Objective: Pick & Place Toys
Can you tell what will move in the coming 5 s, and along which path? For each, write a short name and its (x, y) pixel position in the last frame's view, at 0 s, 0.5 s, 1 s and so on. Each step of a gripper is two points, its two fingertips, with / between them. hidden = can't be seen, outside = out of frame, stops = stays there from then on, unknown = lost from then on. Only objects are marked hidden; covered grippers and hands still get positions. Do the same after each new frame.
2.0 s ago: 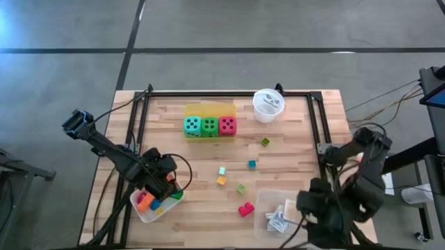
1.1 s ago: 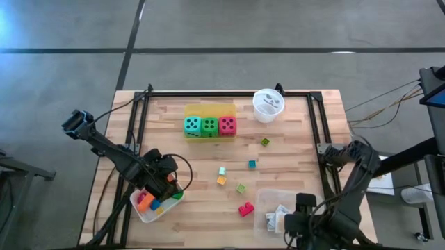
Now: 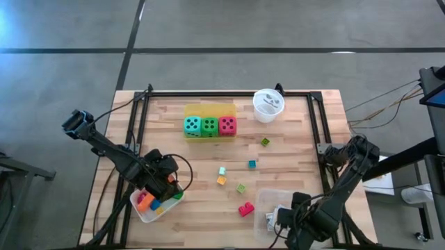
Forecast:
robot's right gripper: (291, 231)/(292, 214) (289, 229)/(289, 213) (293, 232)/(287, 216) (295, 227)/(281, 220) (294, 225)/(280, 220) (293, 223)/(279, 218) (290, 224)/(274, 213) (290, 225)/(274, 213) (291, 228)/(276, 212) (292, 233)/(281, 212) (285, 219)/(284, 196)

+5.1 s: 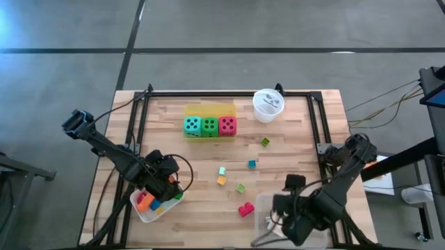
robot's right gripper: (281, 214)/(283, 191) (256, 174)/(269, 158) (251, 134)/(268, 125) (252, 129)/(269, 124) (257, 136)/(273, 131) (258, 142)/(273, 137) (258, 147)/(272, 139) (259, 148)/(270, 137) (260, 147)/(268, 140) (263, 146)/(266, 143) (263, 149)/(266, 145)

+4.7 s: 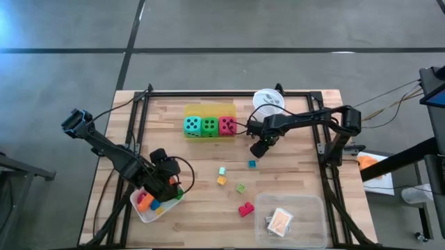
olive green toy block: hidden hidden hidden (270, 140) (258, 149) (243, 170) (233, 183) (229, 183) (225, 184) (225, 186) (225, 188)
robot's left gripper: (175, 165)/(180, 182) (178, 167)/(184, 184) (184, 171)/(189, 188) (195, 165)/(201, 182) (202, 161)/(207, 180) (217, 168)/(215, 187) (214, 173)/(215, 192) (220, 180)/(223, 198) (227, 176)/(230, 195) (230, 186)/(230, 198) (231, 187)/(231, 194)
robot's right gripper: (263, 147)/(267, 144) (266, 150)/(270, 147) (271, 143)/(274, 140) (268, 143)/(272, 139) (256, 152)/(258, 148) (244, 177)/(243, 169) (230, 191)/(229, 185) (224, 188)/(224, 181) (223, 190)/(222, 184) stops

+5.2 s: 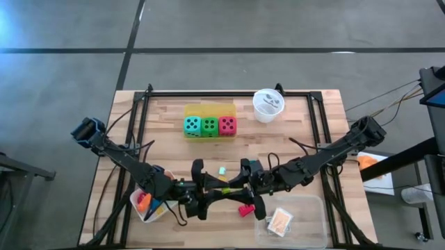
olive green toy block: (225, 188) (224, 187) (214, 183) (203, 176) hidden hidden hidden hidden hidden hidden hidden
robot's left gripper: (231, 187)/(231, 194) (230, 186)/(231, 194) (221, 181)/(221, 189) (191, 169)/(193, 176) (160, 183)/(164, 189) (159, 195)/(162, 201) (162, 196)/(164, 202) (162, 197)/(165, 202) (163, 198)/(166, 204) (163, 199)/(165, 204) (160, 195)/(168, 210)
robot's right gripper: (223, 193)/(222, 186) (224, 195)/(221, 183) (222, 191)/(222, 179) (228, 193)/(229, 181) (232, 193)/(234, 182) stops

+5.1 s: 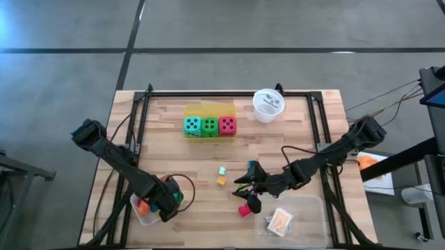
robot's left gripper: (159, 195)/(168, 210) (163, 191)/(173, 207) (195, 187)/(205, 201) (209, 184)/(219, 198) (216, 180)/(227, 193) (215, 168)/(227, 179) (210, 170)/(223, 180) (207, 179)/(216, 192) (207, 179)/(215, 194) (205, 179)/(213, 194) (204, 181)/(210, 192)
robot's right gripper: (233, 193)/(234, 182) (233, 193)/(234, 183) (234, 192)/(236, 182) (247, 184)/(249, 174) (256, 175)/(260, 166) stops

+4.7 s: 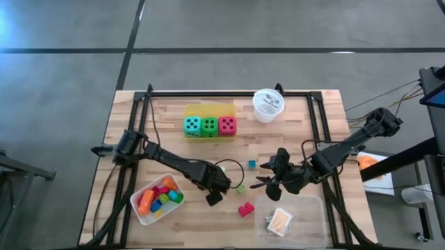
robot's left gripper: (203, 180)/(211, 194) (205, 183)/(209, 190) (207, 186)/(210, 191) (193, 184)/(196, 189) (162, 173)/(166, 176) (144, 186)/(148, 189) (147, 201)/(151, 206) (155, 202)/(158, 207) (155, 199)/(158, 204) (158, 198)/(161, 203) (159, 199)/(162, 203)

